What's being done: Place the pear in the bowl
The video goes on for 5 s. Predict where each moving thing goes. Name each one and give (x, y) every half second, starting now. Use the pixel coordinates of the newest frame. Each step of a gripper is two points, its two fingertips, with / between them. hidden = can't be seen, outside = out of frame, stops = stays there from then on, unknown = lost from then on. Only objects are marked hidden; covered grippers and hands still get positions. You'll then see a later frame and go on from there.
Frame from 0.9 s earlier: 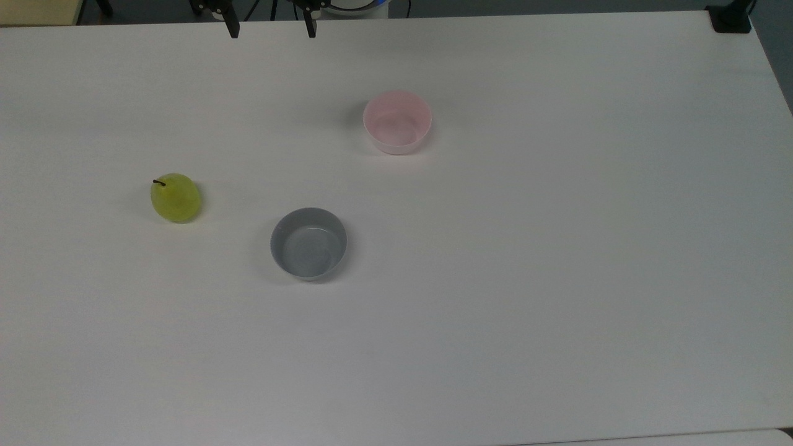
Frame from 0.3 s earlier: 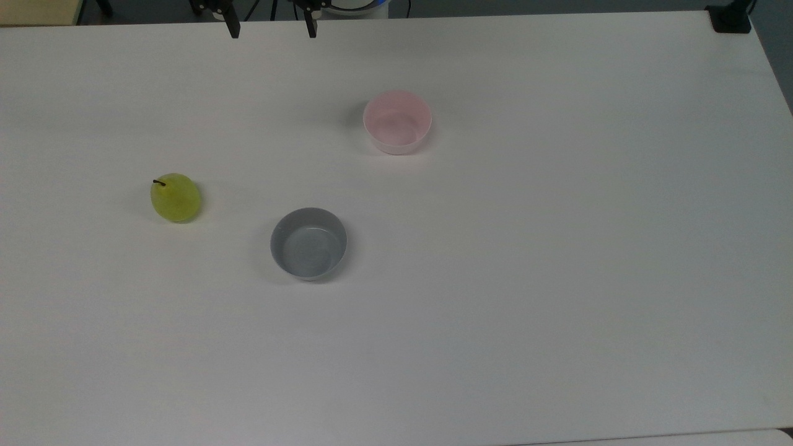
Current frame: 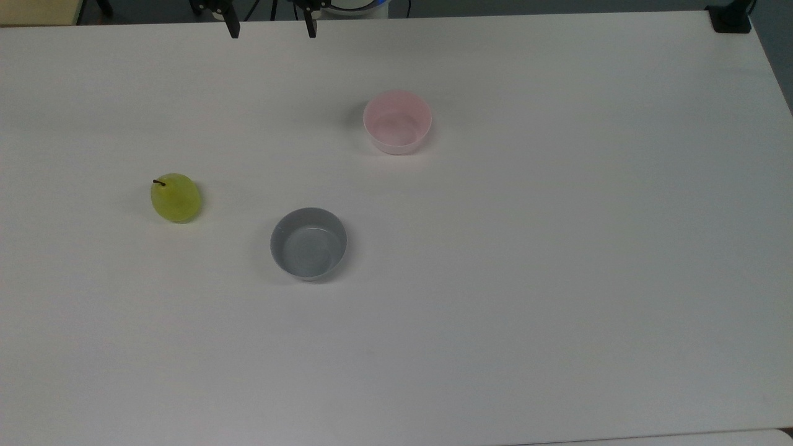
green pear: (176, 198) (176, 198) (176, 198) (176, 198) (176, 198) (176, 198) (177, 197) (174, 184) (187, 112) (213, 49) (301, 37)
gripper: (239, 38)/(308, 34) (227, 43)/(296, 32) (186, 45)/(255, 34) (135, 76)/(202, 60) (125, 148)/(187, 135) (144, 198)/(201, 185) (162, 209)/(199, 201) (161, 201)/(197, 193) (157, 124)/(198, 116) (185, 47)/(229, 42) (271, 34)/(314, 26)

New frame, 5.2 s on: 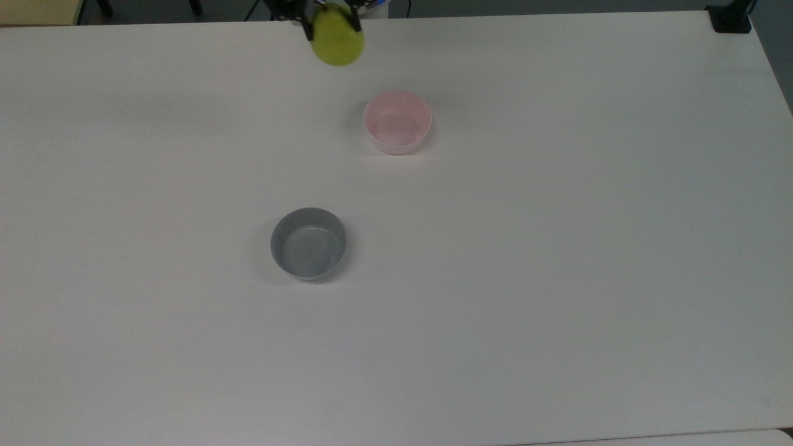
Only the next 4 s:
green pear: (336, 36) (378, 74) (401, 105) (398, 123) stops
gripper: (311, 38)/(352, 29) (360, 82)/(396, 71) (390, 113)/(422, 101) (387, 130)/(418, 120) (373, 126)/(421, 111) (359, 110)/(410, 95) (302, 74)/(363, 62) (218, 30)/(286, 27) (206, 35)/(276, 28)

